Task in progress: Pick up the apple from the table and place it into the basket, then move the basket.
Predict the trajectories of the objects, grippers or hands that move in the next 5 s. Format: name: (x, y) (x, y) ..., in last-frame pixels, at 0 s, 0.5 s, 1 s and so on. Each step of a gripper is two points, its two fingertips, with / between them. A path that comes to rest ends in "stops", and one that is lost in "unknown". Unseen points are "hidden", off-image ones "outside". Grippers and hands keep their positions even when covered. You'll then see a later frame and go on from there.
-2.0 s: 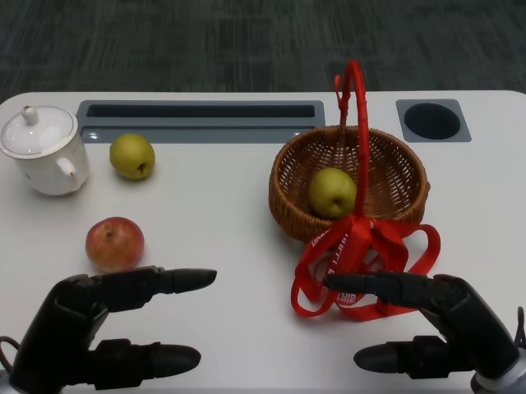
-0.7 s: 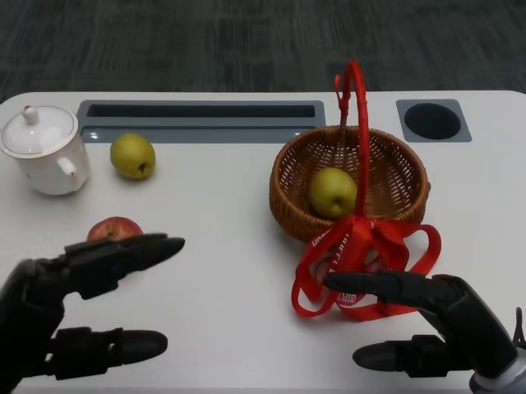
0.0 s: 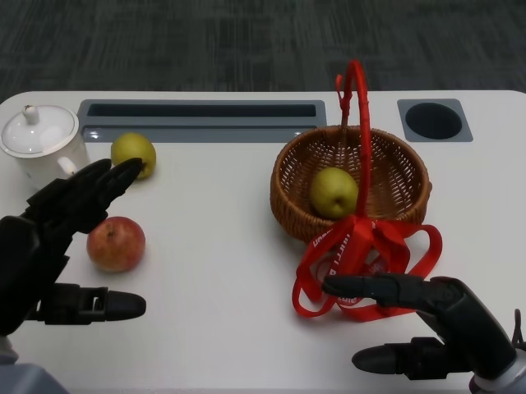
red apple: (115, 245) (115, 245) (115, 245) (115, 245) (116, 244) (117, 244) (122, 247) (108, 234) (131, 220) (182, 192) (241, 159)
left gripper: (145, 305)/(141, 162) (147, 273)/(154, 176) (140, 290)/(149, 203) (131, 273)/(134, 191) (127, 272)/(130, 188) (140, 286)/(139, 202) (150, 267)/(147, 204) (136, 263)/(138, 199) (158, 250)/(161, 184) (205, 233)/(217, 159) (260, 203)/(282, 125)
right gripper: (352, 360)/(321, 285) (354, 366)/(323, 291) (356, 366)/(325, 290) (357, 366)/(325, 290) (357, 369)/(325, 294) (357, 372)/(325, 298) (357, 372)/(325, 299) (358, 372)/(326, 300) (357, 372)/(325, 302) (355, 367)/(324, 300) (353, 362)/(322, 298)

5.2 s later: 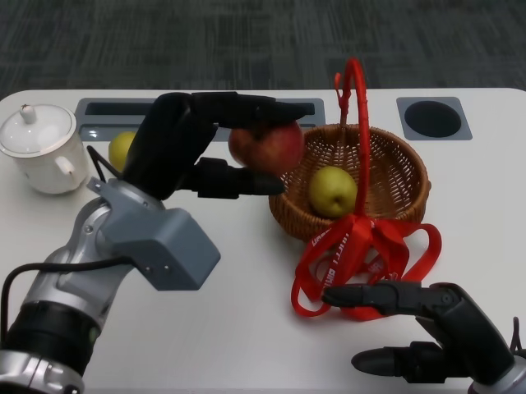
red apple: (266, 144) (291, 157) (311, 170) (310, 183) (309, 197) (309, 202) (311, 203) (311, 203) (311, 203) (310, 202) (314, 195)
green apple: (333, 193) (333, 193) (334, 192) (340, 189) (346, 185) (349, 184) (350, 184) (350, 184) (350, 184) (349, 183) (349, 175)
left gripper: (284, 187)/(311, 109) (308, 199)/(335, 126) (324, 207)/(353, 133) (311, 202)/(342, 105) (297, 198)/(331, 76) (262, 222)/(292, 96) (212, 266)/(233, 148) (188, 288)/(205, 176) (189, 294)/(210, 194) (188, 298)/(211, 199) (188, 300)/(210, 201)
right gripper: (352, 361)/(321, 297) (353, 363)/(323, 299) (355, 364)/(326, 299) (361, 359)/(332, 294) (367, 355)/(339, 289) (395, 351)/(366, 279) (437, 347)/(408, 265) (460, 280)/(437, 194) (439, 245)/(402, 164) (411, 239)/(359, 167) (404, 234)/(350, 165)

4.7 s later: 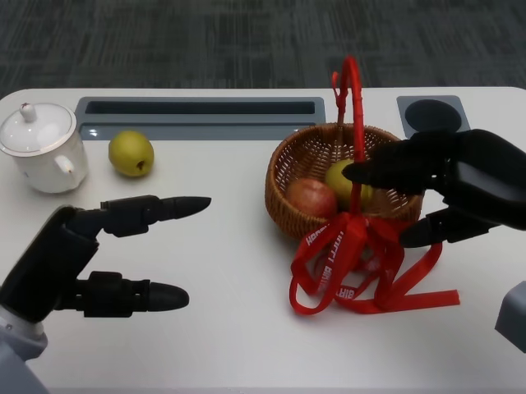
red apple: (310, 201) (317, 191) (320, 195) (320, 195) (320, 195) (317, 194) (316, 193) (315, 193) (315, 194) (315, 194) (312, 189)
wicker basket with red ribbon: (345, 180) (348, 169) (348, 171) (348, 171) (348, 171) (348, 171) (350, 172) (349, 174) (349, 176) (349, 175) (346, 173)
green apple: (348, 183) (349, 170) (346, 170) (347, 170) (346, 170) (347, 172) (351, 175) (353, 176) (357, 179) stops
left gripper: (188, 299)/(210, 200) (187, 301)/(210, 202) (187, 299)/(210, 202) (188, 296)/(210, 200) (189, 296)/(212, 202) (191, 302)/(215, 208) (194, 308)/(218, 214) (195, 316)/(220, 221) (197, 321)/(220, 225) (198, 321)/(217, 224) (197, 319)/(215, 224)
right gripper: (399, 239)/(342, 172) (408, 231)/(356, 160) (436, 243)/(372, 178) (456, 223)/(399, 158) (467, 199)/(414, 135) (447, 187)/(390, 127) (420, 209)/(359, 156) (411, 237)/(354, 189) (403, 254)/(355, 209) (392, 253)/(352, 210) (379, 240)/(348, 201)

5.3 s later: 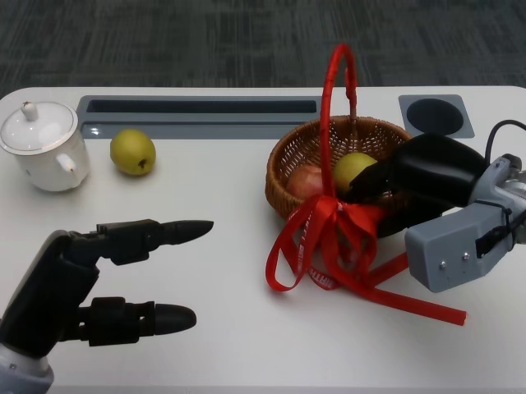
red apple: (310, 186) (318, 178) (340, 161) (366, 142) hidden hidden hidden (389, 133) (387, 135) (394, 134) (407, 134)
wicker basket with red ribbon: (344, 172) (352, 164) (373, 151) (403, 134) (418, 130) (428, 128) (424, 134) (420, 140) (420, 141) (425, 143) (433, 145)
green apple: (357, 176) (364, 170) (385, 160) (418, 147) (434, 146) (448, 146) hidden hidden (431, 152) (436, 156) (444, 161)
left gripper: (196, 318)/(213, 224) (194, 318)/(210, 224) (190, 318)/(207, 223) (180, 327)/(196, 231) (166, 349)/(181, 252) (156, 364)/(170, 266) (158, 351)/(174, 256) (160, 338)/(178, 246) (161, 331)/(180, 239) stops
right gripper: (372, 232)/(345, 195) (381, 229)/(354, 194) (398, 211)/(375, 176) (421, 186)/(400, 150) (436, 178)/(415, 141) (444, 172)/(425, 129) (423, 170)/(412, 107) (403, 168)/(399, 86) (404, 189)/(397, 117) (411, 230)/(395, 152) (388, 278)/(358, 185)

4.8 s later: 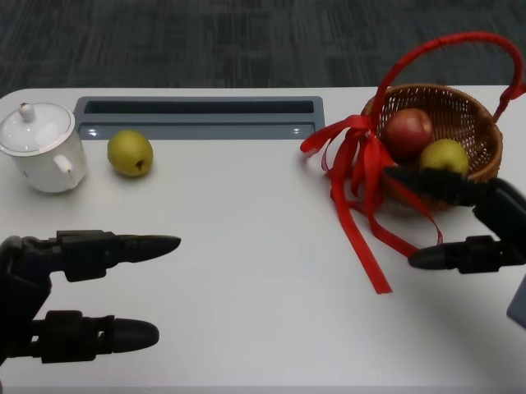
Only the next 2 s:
left gripper: (159, 333)/(181, 240) (162, 332)/(186, 238) (161, 335)/(183, 240) (162, 334)/(185, 239) (169, 331)/(191, 234)
right gripper: (408, 260)/(384, 171) (358, 305)/(319, 205) (330, 322)/(285, 224) (318, 315)/(276, 224) (320, 315)/(278, 228)

